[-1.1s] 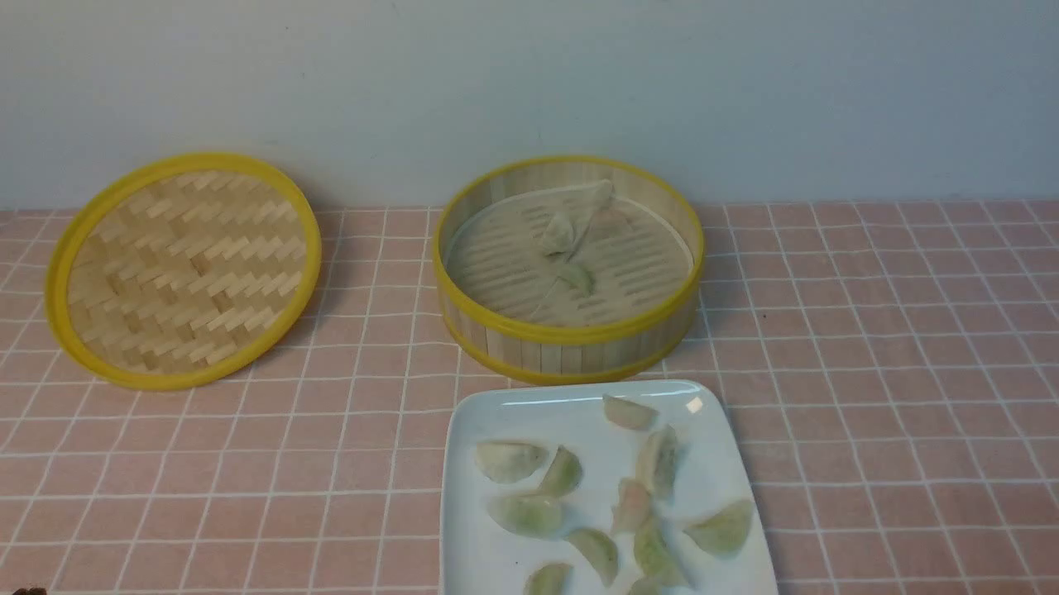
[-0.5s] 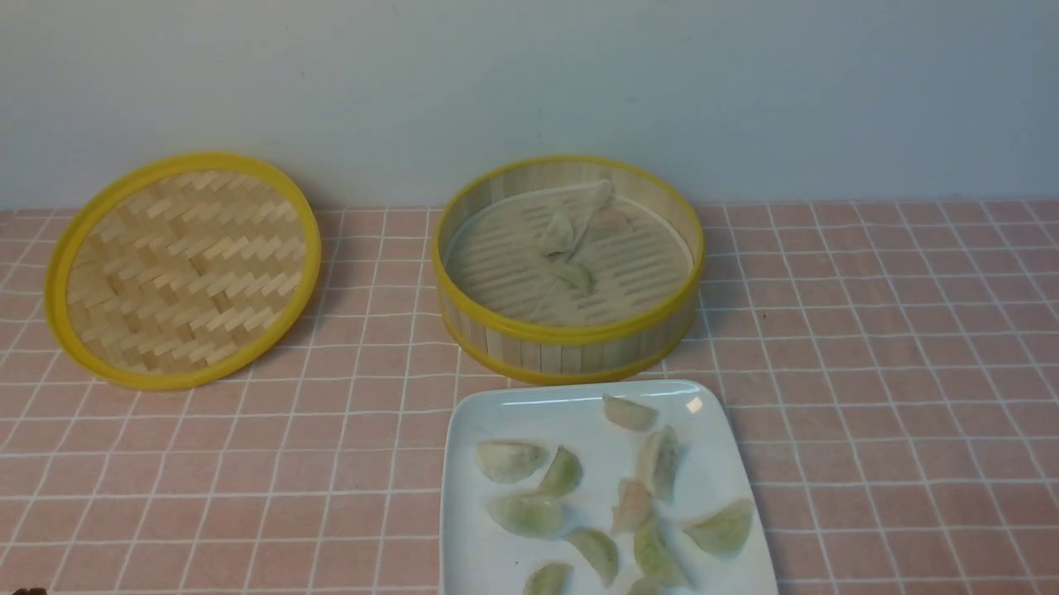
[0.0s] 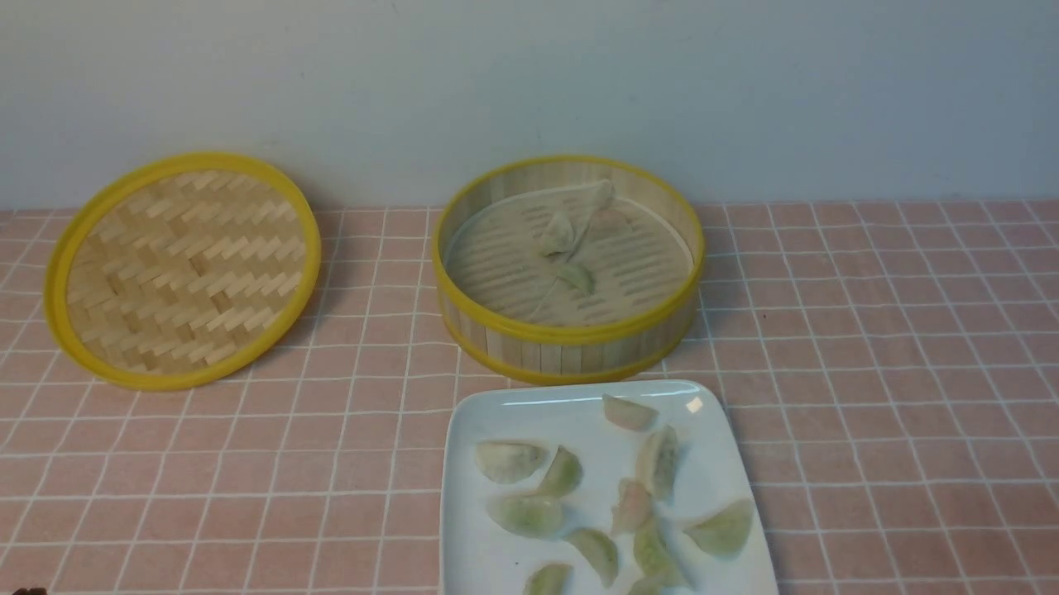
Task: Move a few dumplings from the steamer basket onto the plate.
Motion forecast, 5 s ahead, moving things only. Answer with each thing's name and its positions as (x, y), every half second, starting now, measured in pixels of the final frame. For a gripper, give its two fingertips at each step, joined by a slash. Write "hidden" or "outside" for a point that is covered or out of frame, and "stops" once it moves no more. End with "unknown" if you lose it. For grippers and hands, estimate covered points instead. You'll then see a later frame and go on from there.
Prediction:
robot's right gripper: outside outside outside (756, 120)/(756, 120) (611, 184)/(625, 179) (606, 214)/(641, 193) (591, 227)/(621, 211) (606, 213)/(625, 203) (583, 153)/(608, 146) (602, 484)/(632, 469) (591, 375)/(638, 355)

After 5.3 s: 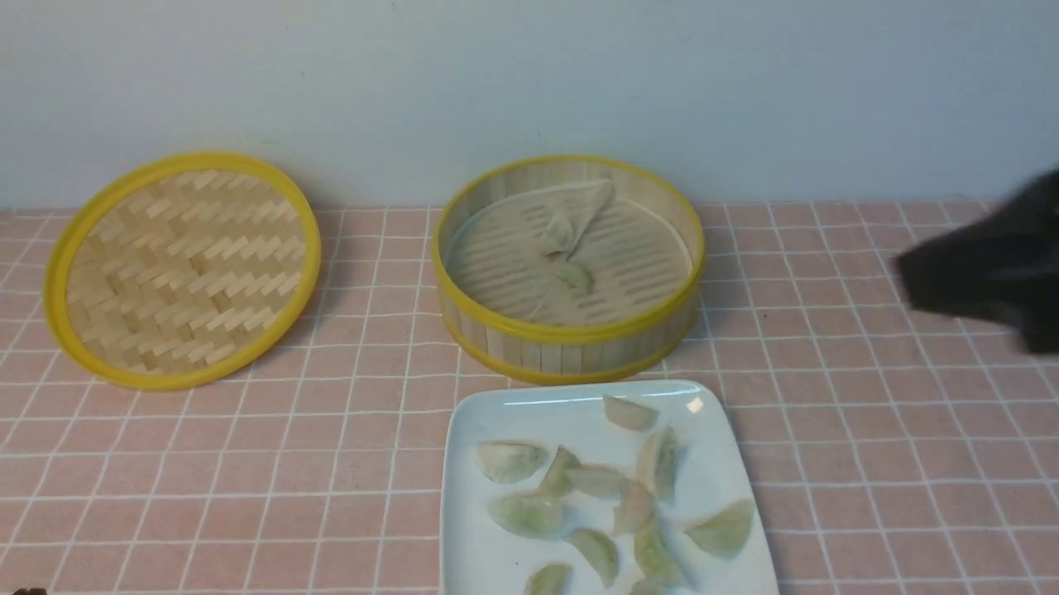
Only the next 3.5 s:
pink dumpling: (597, 481) (590, 493) (582, 504) stops
robot's right gripper: (923, 280)/(925, 279) outside outside outside outside stops

